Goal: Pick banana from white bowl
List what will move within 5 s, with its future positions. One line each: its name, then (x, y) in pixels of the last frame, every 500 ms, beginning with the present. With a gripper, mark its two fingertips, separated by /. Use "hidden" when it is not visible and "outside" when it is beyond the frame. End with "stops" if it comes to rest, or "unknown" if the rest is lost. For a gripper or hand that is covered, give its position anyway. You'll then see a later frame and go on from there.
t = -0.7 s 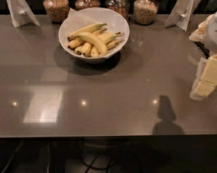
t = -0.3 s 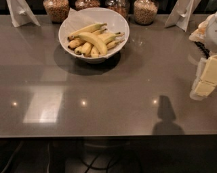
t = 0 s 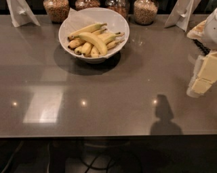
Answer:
robot gripper: (194, 96)/(190, 93) (176, 85)/(171, 82) (154, 74)/(150, 71) (135, 65)/(131, 62) (124, 61)/(120, 58) (117, 59)/(113, 56) (109, 55)/(106, 52) (104, 50)/(101, 47) (101, 48)/(99, 44) (100, 45)/(98, 40) (99, 44)/(97, 39)

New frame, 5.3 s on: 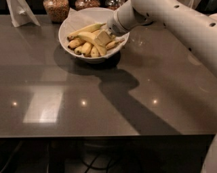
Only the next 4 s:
robot gripper: (98, 45)/(97, 39) (92, 46)/(94, 38) (86, 45)/(91, 36) (86, 44)/(91, 35) (89, 46)/(94, 37) (91, 47)/(97, 38) (93, 47)/(98, 39) (95, 46)/(99, 39) (95, 45)/(98, 39)

